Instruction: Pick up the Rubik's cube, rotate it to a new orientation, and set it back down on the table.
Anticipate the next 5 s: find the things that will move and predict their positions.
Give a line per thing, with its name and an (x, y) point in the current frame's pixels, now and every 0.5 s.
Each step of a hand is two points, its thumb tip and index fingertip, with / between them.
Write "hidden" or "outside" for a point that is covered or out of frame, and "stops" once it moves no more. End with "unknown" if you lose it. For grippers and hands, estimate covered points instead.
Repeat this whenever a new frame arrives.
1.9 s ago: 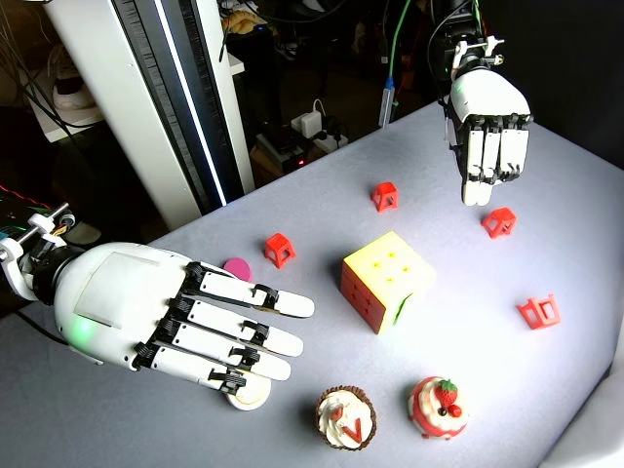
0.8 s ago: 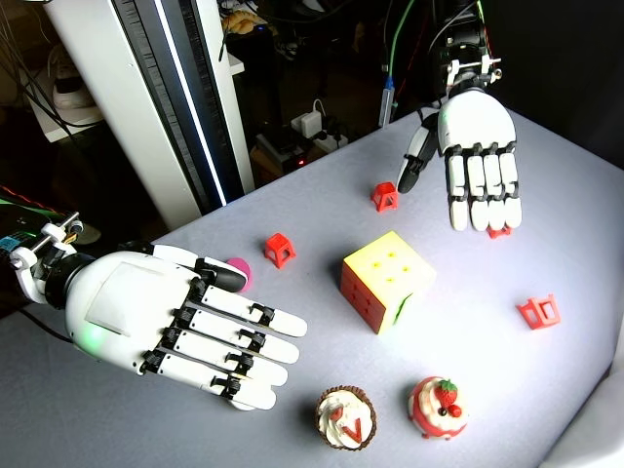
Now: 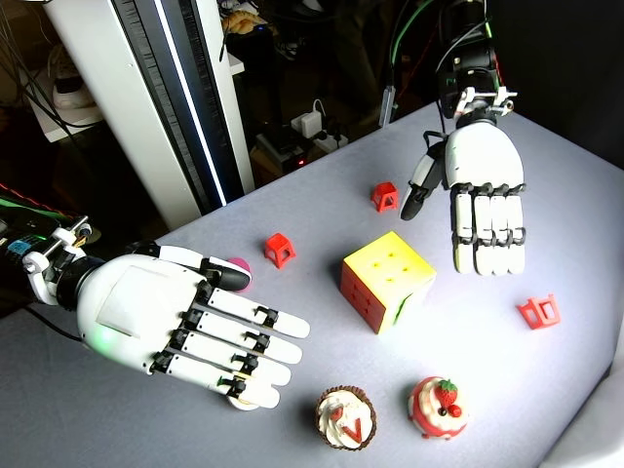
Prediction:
left robot hand: (249, 281)/(308, 331) (250, 281)/(309, 332) (247, 289)/(306, 338) (247, 292)/(307, 336) (248, 292)/(309, 335) (248, 294)/(308, 336) (246, 296)/(305, 339) (244, 299)/(303, 343) (244, 300)/(301, 346) stops
right robot hand: (405, 218)/(465, 272) (383, 222)/(430, 279) (381, 234)/(429, 294) (378, 242)/(436, 308) (377, 243)/(439, 311) (372, 239)/(436, 306) (371, 241)/(434, 312) (370, 246)/(432, 322) (370, 244)/(433, 321) (370, 240)/(435, 318) (369, 246)/(431, 325)

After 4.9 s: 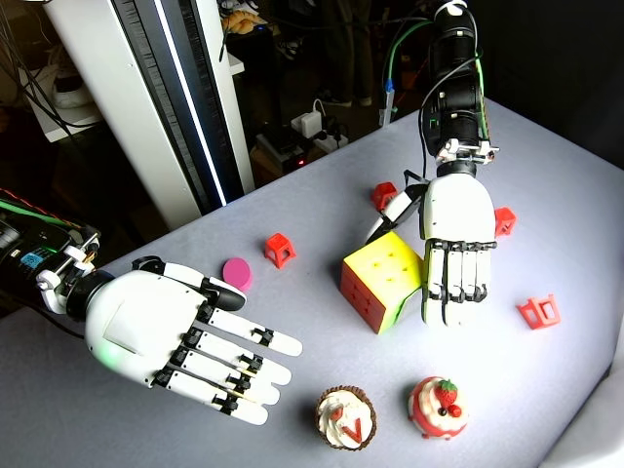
Rubik's cube: (387, 281) (386, 281) (385, 280) (383, 279) (383, 277) (390, 276) (397, 274) (410, 275) (418, 277) (421, 281) (421, 282)
left robot hand: (245, 301)/(300, 349) (243, 303)/(298, 353) (242, 304)/(297, 354) (242, 304)/(297, 355) (244, 303)/(298, 355) (248, 300)/(304, 349) (253, 297)/(310, 342) stops
right robot hand: (369, 246)/(431, 325) (371, 247)/(432, 325) (374, 246)/(431, 324) (380, 243)/(422, 316) (389, 240)/(415, 307) (396, 239)/(422, 306) (403, 237)/(429, 305) (411, 239)/(447, 302) (415, 243)/(465, 304) (405, 240)/(476, 304) (394, 231)/(474, 298)

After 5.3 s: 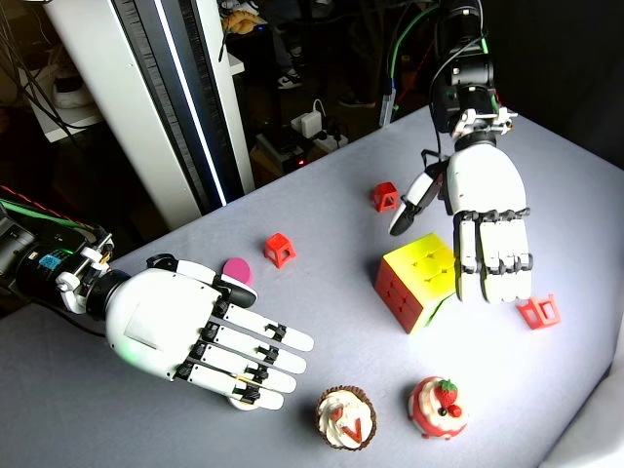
left robot hand: (254, 298)/(312, 345) (253, 296)/(310, 347) (254, 295)/(310, 347) (261, 284)/(320, 330) (275, 268)/(339, 302) (278, 270)/(345, 304) (271, 281)/(335, 319) (269, 283)/(332, 322) (269, 283)/(333, 321) (270, 284)/(333, 322) (286, 278)/(352, 316)
right robot hand: (393, 234)/(467, 300) (397, 247)/(455, 314) (400, 247)/(449, 312) (406, 244)/(446, 308) (409, 241)/(448, 307) (403, 244)/(454, 311) (403, 248)/(465, 315) (404, 250)/(458, 322) (402, 252)/(450, 322) (400, 248)/(444, 315) (401, 245)/(449, 311)

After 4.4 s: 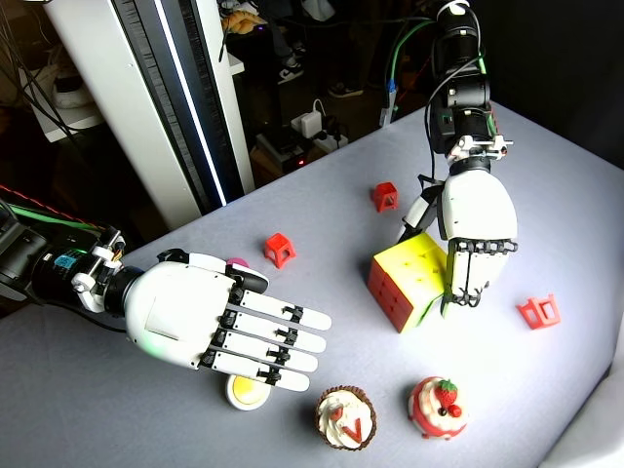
Rubik's cube: (413, 281) (417, 278) (420, 275) (422, 274) (422, 275) (421, 276) (420, 276) (420, 274) (416, 273) (413, 272) (422, 267)
left robot hand: (267, 285)/(330, 324) (283, 279)/(348, 317) (299, 273)/(366, 310) (319, 268)/(389, 306) (332, 300)/(403, 330) (330, 323)/(398, 358) (330, 309)/(399, 352) (333, 292)/(410, 329) (337, 290)/(413, 334) (340, 278)/(421, 329) (350, 273)/(436, 308)
right robot hand: (400, 249)/(444, 316) (401, 245)/(448, 312) (403, 242)/(452, 308) (404, 240)/(455, 306) (404, 241)/(457, 307) (402, 240)/(457, 308) (401, 239)/(457, 308) (400, 238)/(456, 306) (398, 237)/(451, 307) (395, 237)/(447, 306) (402, 233)/(456, 299)

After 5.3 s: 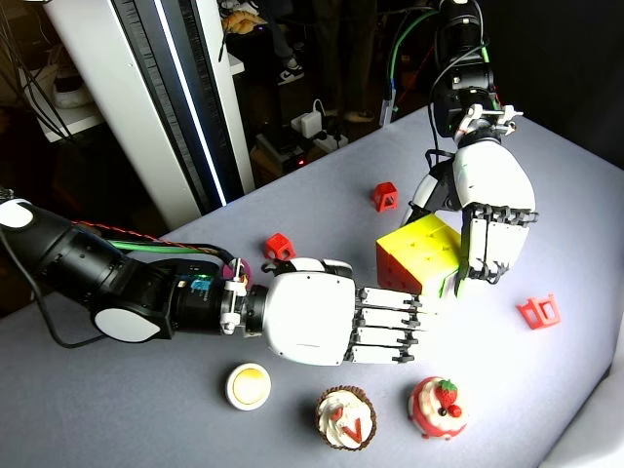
Rubik's cube: (423, 264) (427, 263) (428, 265) (432, 266) (436, 266) (438, 266) (434, 266) (429, 266) (426, 267) (420, 270) (417, 273)
left robot hand: (352, 273)/(438, 304) (356, 280)/(444, 294) (361, 265)/(453, 281) (363, 264)/(452, 266) (360, 257)/(444, 248) (339, 233)/(412, 224) (321, 227)/(402, 215) (302, 224)/(399, 211) (298, 225)/(396, 212) (296, 228)/(394, 217) (293, 229)/(393, 220)
right robot hand: (403, 230)/(459, 296) (408, 229)/(465, 294) (409, 229)/(464, 293) (411, 230)/(468, 292) (414, 230)/(472, 292) (417, 230)/(474, 292) (412, 230)/(471, 291) (405, 229)/(463, 290) (401, 232)/(459, 292) (396, 234)/(453, 295) (386, 231)/(458, 292)

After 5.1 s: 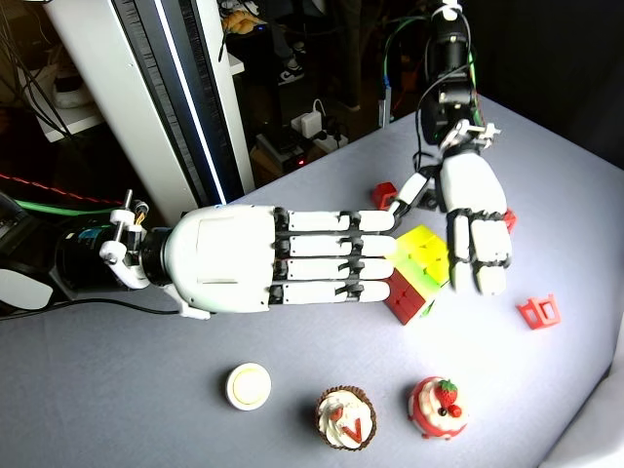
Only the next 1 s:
left robot hand: (293, 229)/(393, 220) (278, 222)/(382, 226) (281, 201)/(372, 223)
right robot hand: (383, 230)/(460, 292) (407, 187)/(515, 211) (423, 154)/(519, 169)

